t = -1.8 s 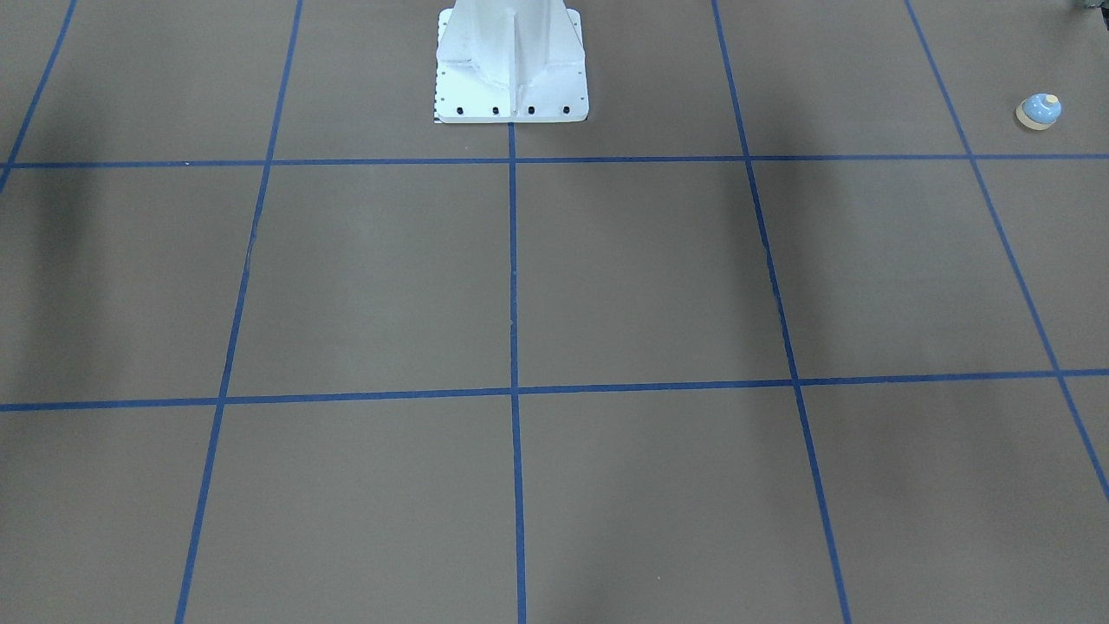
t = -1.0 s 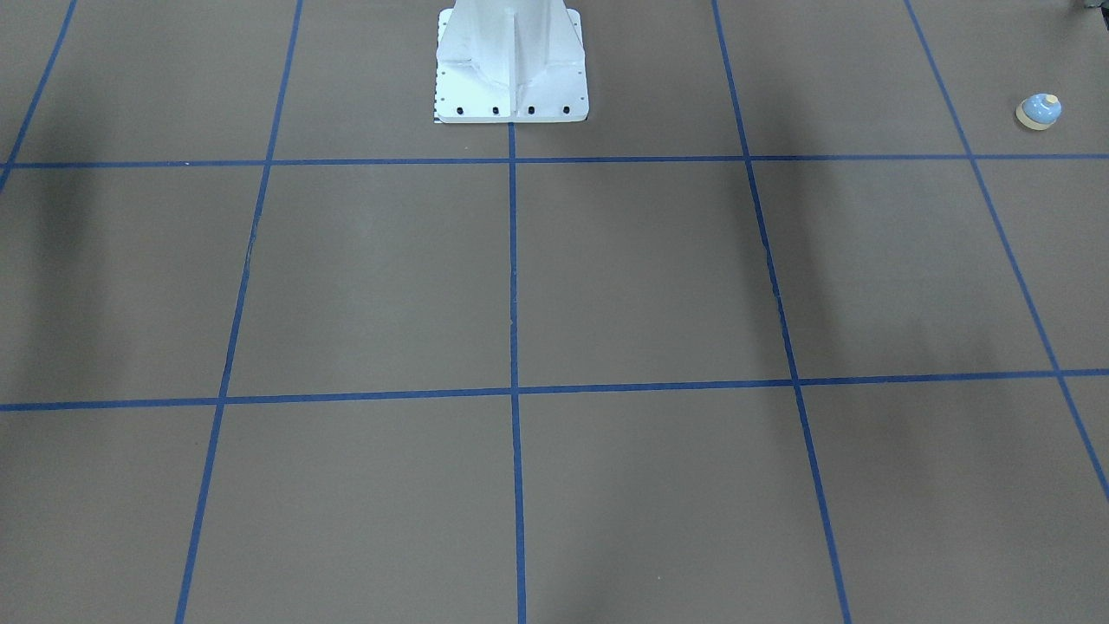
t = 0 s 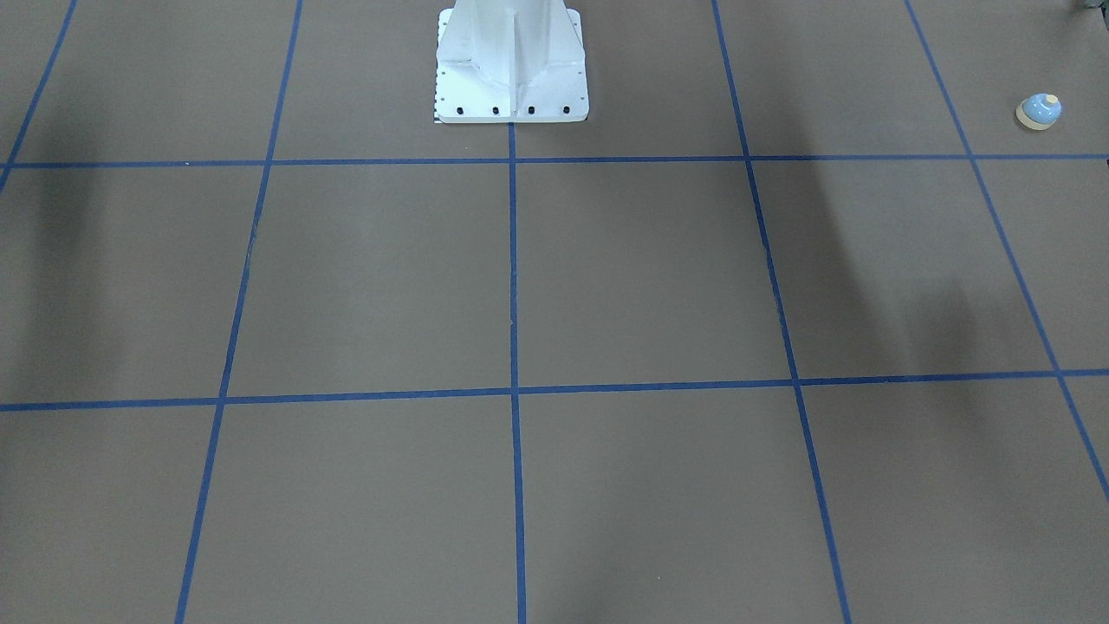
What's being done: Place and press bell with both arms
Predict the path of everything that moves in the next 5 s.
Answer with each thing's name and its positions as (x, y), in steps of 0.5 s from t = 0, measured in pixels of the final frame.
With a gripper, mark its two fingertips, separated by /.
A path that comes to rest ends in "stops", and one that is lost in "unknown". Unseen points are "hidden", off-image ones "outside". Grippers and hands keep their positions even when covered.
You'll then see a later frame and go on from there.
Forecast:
robot's left gripper: outside outside/(1097, 144) outside/(1074, 126) outside/(1068, 119) (1097, 122)/(1056, 126) (1072, 107)/(1032, 111) (1070, 100)/(1030, 104) (1065, 107)/(1026, 111) (1062, 110)/(1022, 113) stops

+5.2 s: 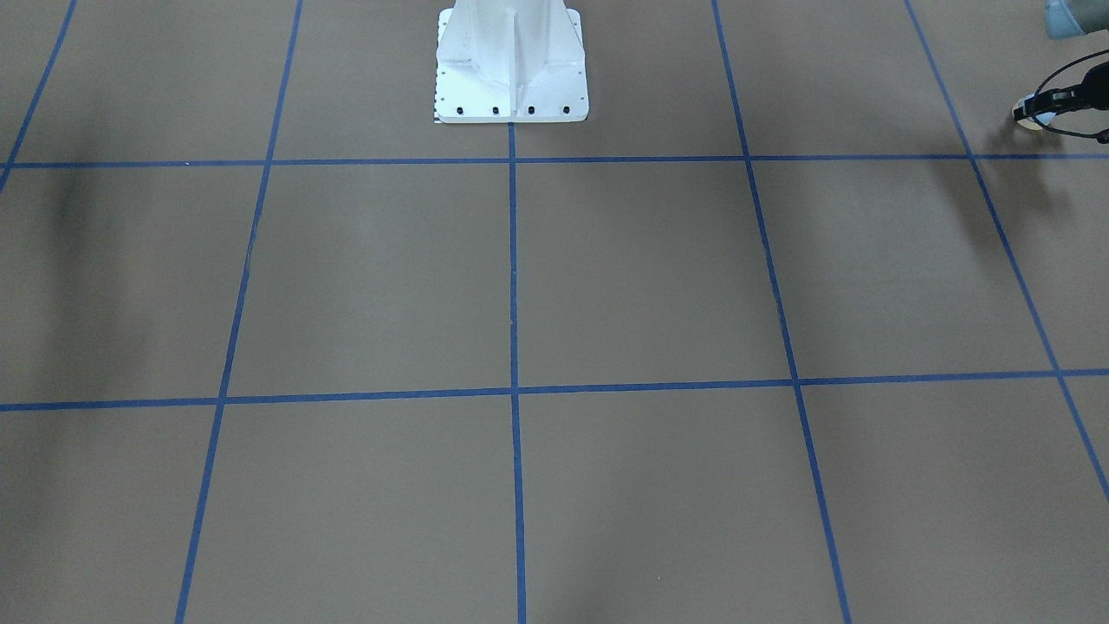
small blue bell: (1034, 113) (1018, 118) (997, 133) (878, 177) (658, 232) (556, 280) hidden hidden hidden hidden (513, 305)
robot's left gripper: (1051, 112)/(1020, 114) (1039, 117)/(1010, 118) (1015, 128)/(983, 130) (932, 186)/(893, 188) (681, 234)/(637, 237) (567, 283)/(524, 283) (547, 294)/(505, 294) (536, 296)/(494, 297) (539, 294)/(487, 295) (555, 298)/(491, 298) (668, 282)/(605, 280)
robot's right gripper: outside outside outside outside outside outside outside outside outside (12, 259)/outside (222, 288)/(146, 303)

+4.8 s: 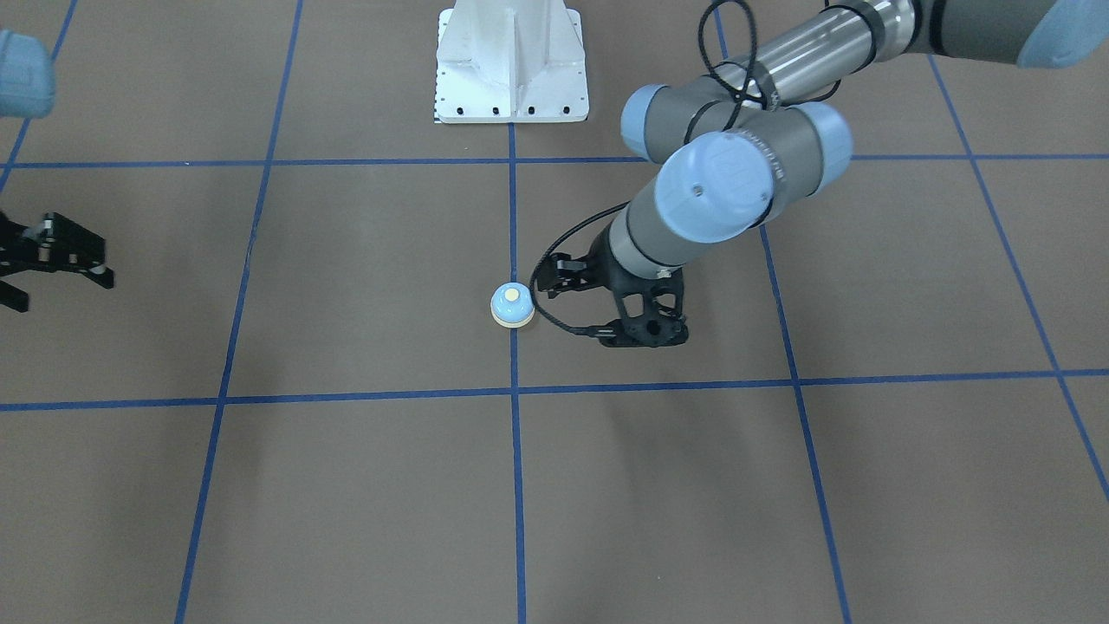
robot's left gripper: (613, 291)/(549, 290) (739, 265)/(679, 258) (765, 256)/(707, 246) stops
robot's right gripper: (111, 280)/(34, 302) (377, 289)/(307, 296) (507, 314)/(444, 316) (526, 307)/(468, 309) (535, 303)/(480, 305) (541, 304)/(489, 307) (539, 303)/(490, 306) (537, 304)/(491, 306) (540, 304)/(490, 306) (550, 300)/(492, 303) (538, 292)/(520, 293)

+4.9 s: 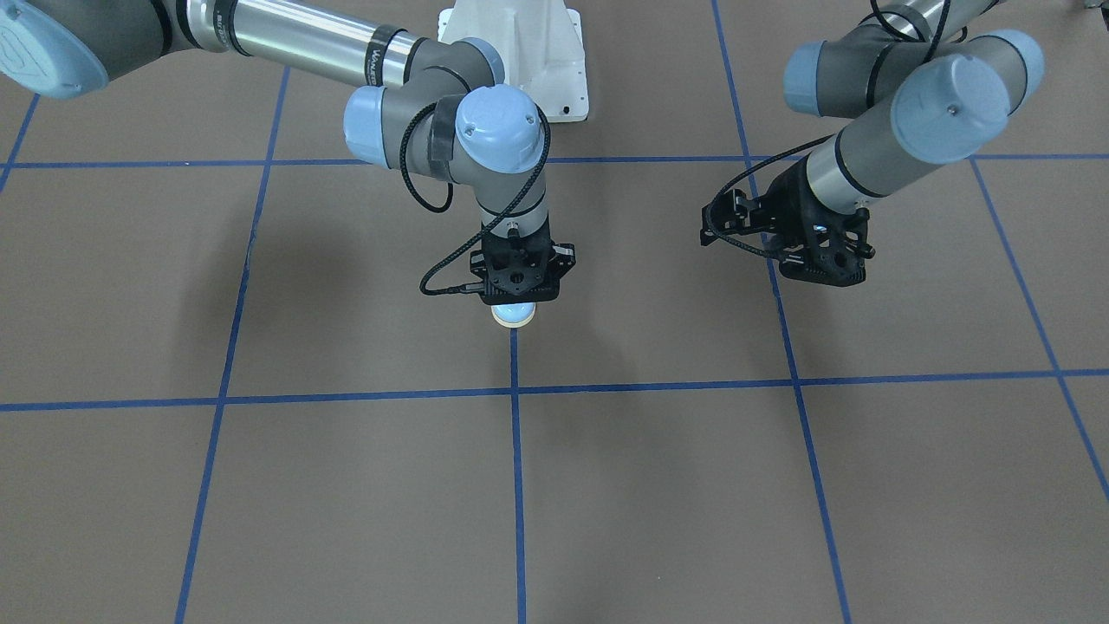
robot's left gripper: (764, 249)/(705, 239) (764, 250)/(705, 240) (763, 250)/(704, 239) (762, 249)/(703, 238) (769, 248)/(711, 237) (876, 261)/(819, 245) (1019, 262)/(959, 240) outside/(1091, 241) outside outside outside
robot's right gripper: (542, 293)/(517, 295) (524, 290)/(524, 290) (515, 292)/(515, 292) (512, 292)/(512, 292) (450, 301)/(450, 301) (307, 309)/(307, 309) (101, 312)/(84, 315) outside outside outside outside

